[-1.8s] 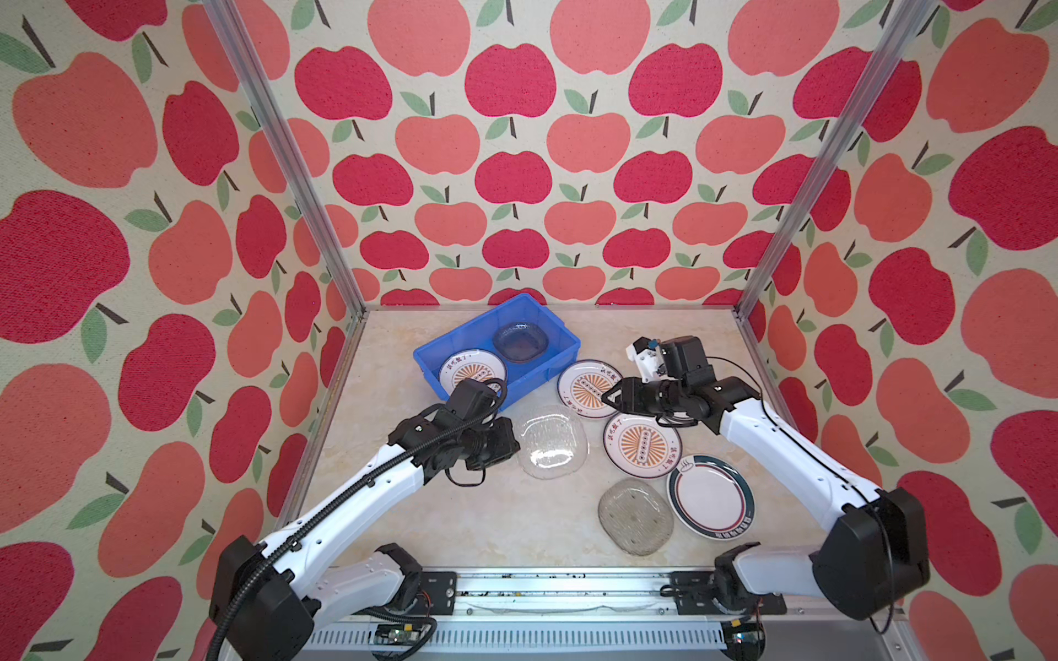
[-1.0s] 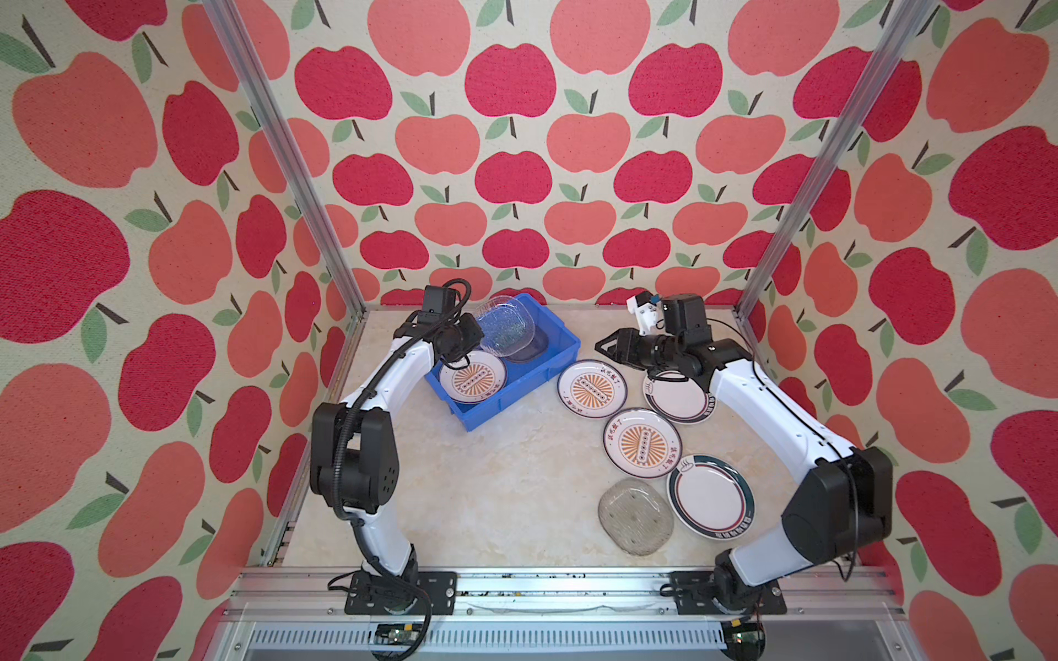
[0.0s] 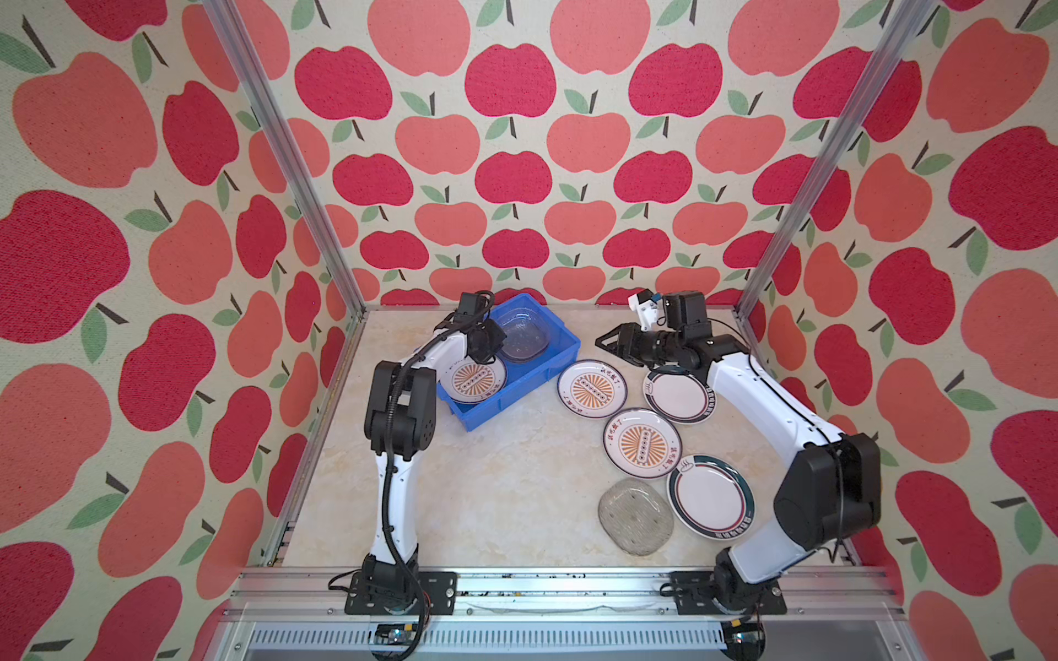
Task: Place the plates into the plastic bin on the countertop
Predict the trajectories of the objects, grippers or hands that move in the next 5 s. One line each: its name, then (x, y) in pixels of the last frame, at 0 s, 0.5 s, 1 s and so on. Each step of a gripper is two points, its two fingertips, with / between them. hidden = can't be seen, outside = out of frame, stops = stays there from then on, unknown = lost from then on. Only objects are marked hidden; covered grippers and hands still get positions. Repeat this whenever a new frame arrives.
robot's left gripper: (501, 344)/(502, 343) (499, 347)/(503, 343) (486, 341)/(505, 325) (527, 325)/(558, 315) (558, 406)/(592, 408) (572, 432)/(602, 433) (592, 425)/(623, 426) (595, 436)/(613, 434) (599, 440)/(612, 437) (608, 438)/(616, 435) (611, 433)/(612, 433)
robot's right gripper: (597, 342)/(607, 348) (596, 343)/(607, 349) (596, 343)/(607, 350) (623, 372)/(637, 377) (672, 420)/(689, 429) (679, 410)/(693, 420) (672, 405)/(685, 414) stops

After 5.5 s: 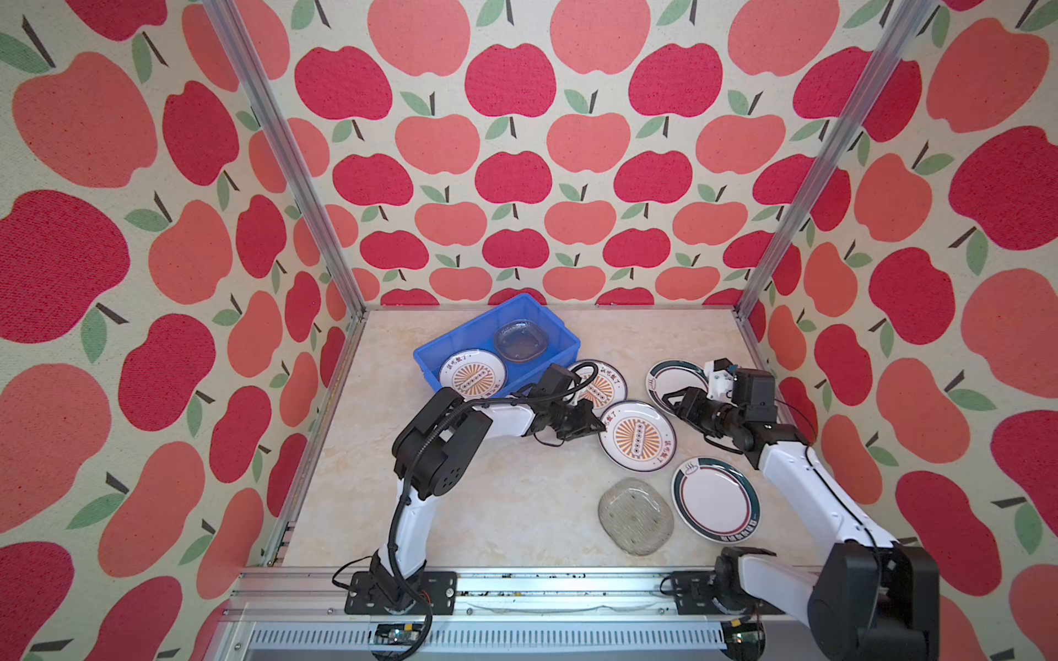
white plate with orange sunburst: (636, 436) (602, 398) (569, 374) (540, 365) (525, 358) (504, 344) (488, 354) (477, 365) stops
robot's left gripper: (604, 429)/(605, 428) (582, 390)/(583, 390) (524, 377)/(525, 377) (508, 375)/(509, 374) (485, 379)/(496, 370) (430, 415)/(462, 393) (425, 428)/(457, 406) (425, 433)/(457, 410) stops
robot's right gripper: (663, 397)/(674, 405) (658, 342)/(669, 347) (600, 359)/(613, 362) (578, 362)/(586, 364) (554, 350)/(555, 350) (531, 327)/(533, 327) (511, 345)/(513, 345) (500, 354)/(501, 354) stops

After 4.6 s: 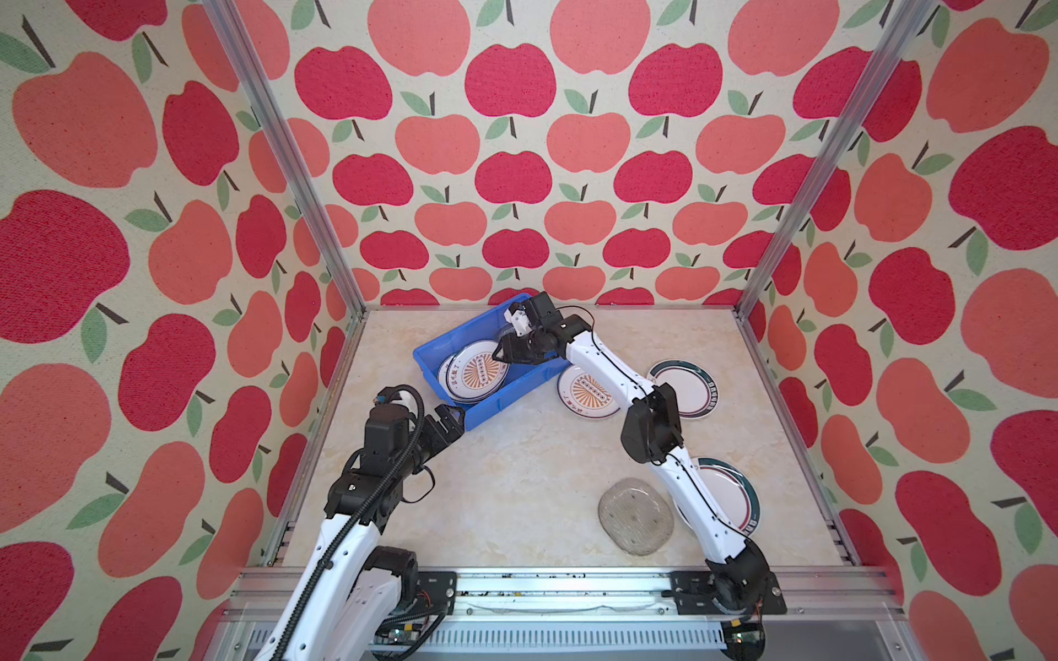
robot's left gripper: (432, 434)/(462, 411) (433, 435)/(463, 412) (437, 439)/(467, 416) (439, 434)/(468, 412) (453, 426)/(486, 408) (468, 409)/(505, 396) (476, 413)/(514, 403) (469, 403)/(503, 391) (465, 402)/(496, 389) stops
robot's right gripper: (492, 357)/(506, 358) (491, 356)/(506, 357) (488, 364)/(505, 364) (488, 366)/(508, 361) (487, 326)/(506, 322) (480, 306)/(496, 303) (515, 329)/(532, 327) (586, 379)/(602, 382) (626, 396)/(636, 404) (621, 400)/(629, 408) (619, 397)/(624, 403)

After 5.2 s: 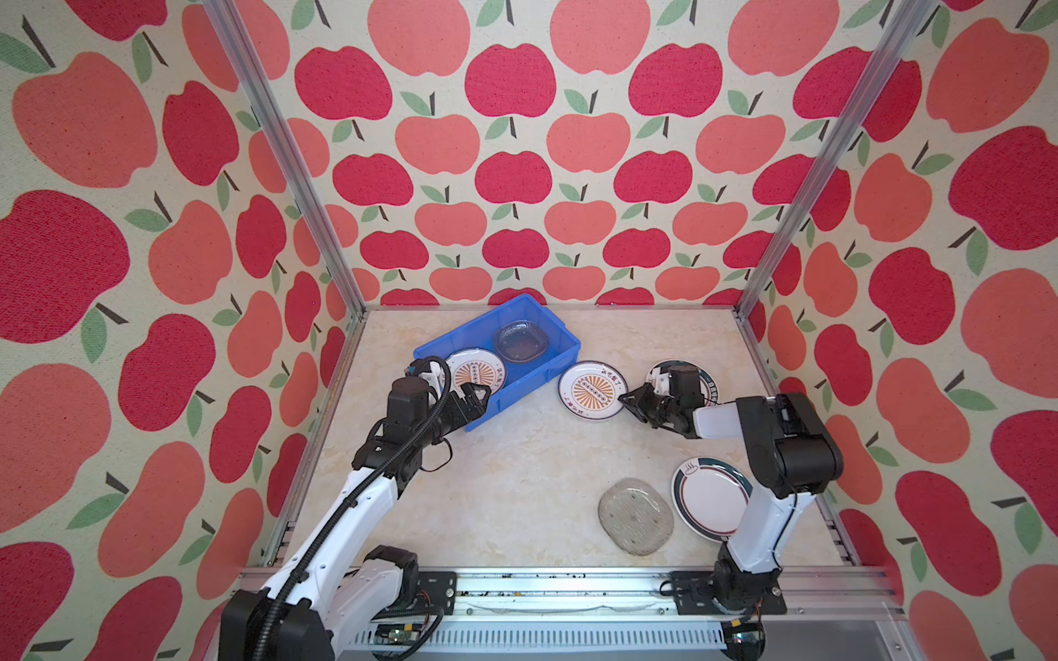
white plate with orange sunburst: (592, 388) (595, 389) (598, 365) (584, 328) (530, 336) (494, 349) (478, 358) stops
robot's left gripper: (459, 406)/(489, 389) (454, 407)/(483, 390) (443, 412)/(473, 393) (435, 411)/(465, 392) stops
robot's right gripper: (619, 398)/(623, 402) (620, 397)/(621, 398) (644, 379)/(646, 380) (611, 316)/(613, 316) (553, 326)/(555, 326) (521, 344)/(523, 345) (496, 351)/(497, 351) (503, 359)/(505, 359) (492, 346)/(494, 346) (495, 352)/(496, 352) (506, 355)/(507, 355)

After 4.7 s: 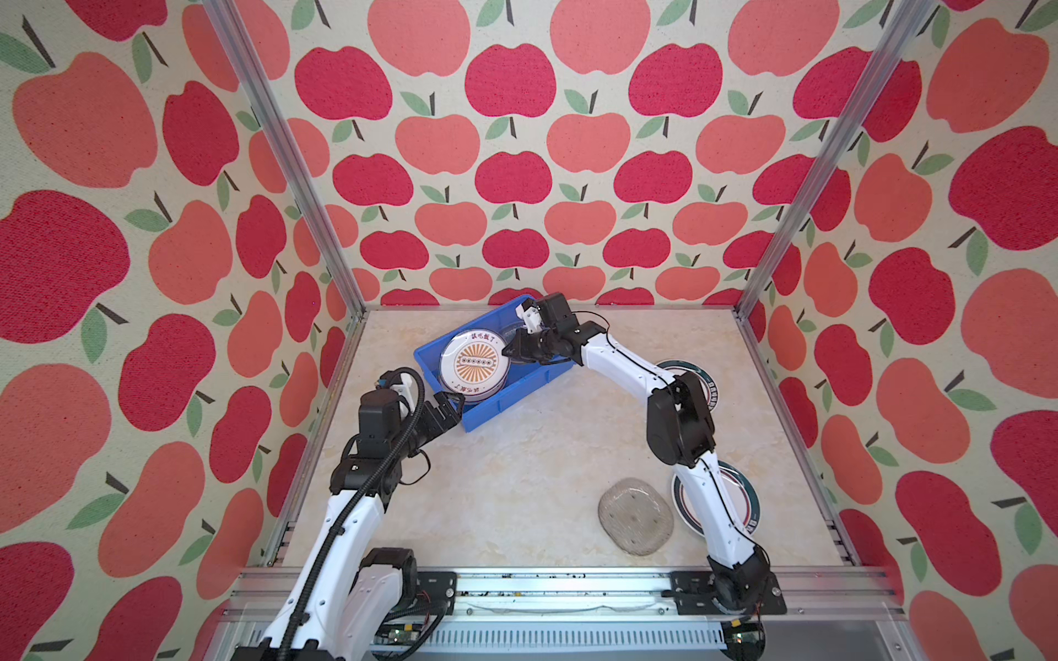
robot's left gripper: (433, 416)/(463, 397) (434, 414)/(463, 395) (434, 416)/(462, 397) (434, 416)/(462, 396) (435, 417)/(463, 397) (436, 417)/(464, 397) (442, 419)/(471, 400) (447, 417)/(478, 400) (478, 416)/(513, 409) (553, 441)/(582, 450) (588, 481)/(604, 486)
robot's right gripper: (502, 352)/(504, 353) (500, 352)/(502, 353) (496, 359)/(500, 360) (492, 357)/(504, 360) (483, 359)/(502, 362) (478, 358)/(503, 361) (479, 360)/(507, 360) (476, 364)/(506, 360) (545, 313)/(575, 312) (616, 337)/(647, 342) (627, 351)/(656, 357)

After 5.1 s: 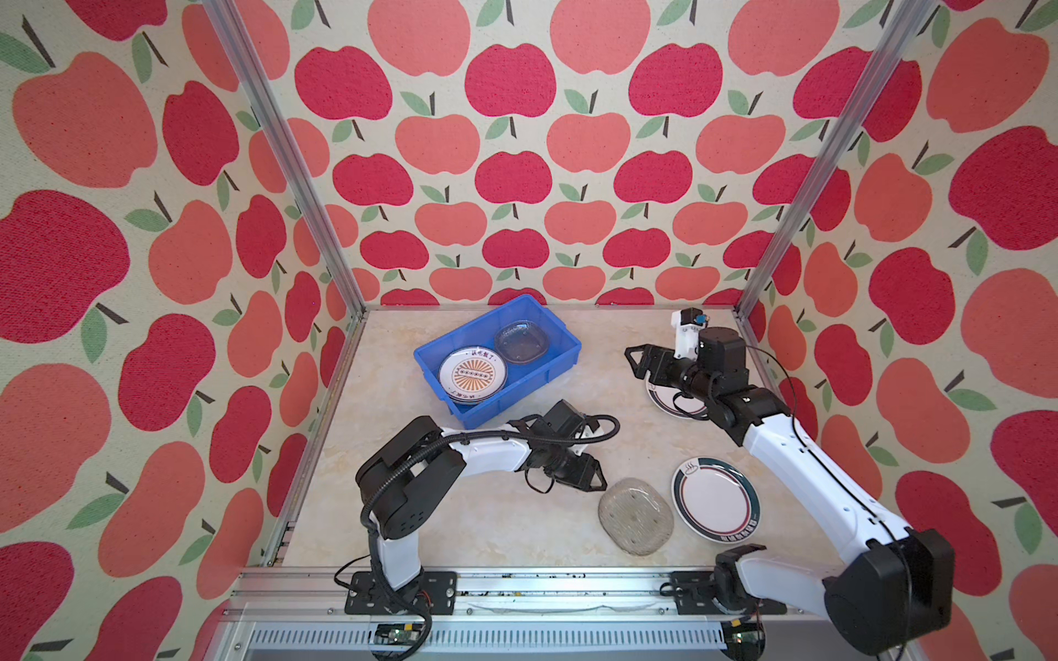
smoky glass plate: (635, 516) (635, 516) (638, 511) (570, 413) (508, 332) (517, 335) stops
robot's left gripper: (591, 483)/(607, 488) (610, 492)/(623, 496) (614, 493)/(615, 494) (592, 435)/(593, 436) (478, 342)/(479, 341) (490, 342)/(491, 341) (502, 335)/(503, 334) (504, 343)/(505, 342) (503, 352)/(504, 351) (495, 342)/(505, 333) (532, 350)/(566, 341)
robot's right gripper: (627, 351)/(656, 357) (632, 354)/(661, 361) (633, 354)/(660, 361) (638, 336)/(666, 345) (633, 321)/(660, 333) (636, 313)/(662, 328) (641, 313)/(666, 329) (640, 312)/(664, 329) (639, 313)/(663, 329) (637, 313)/(661, 329) (655, 341)/(681, 356)

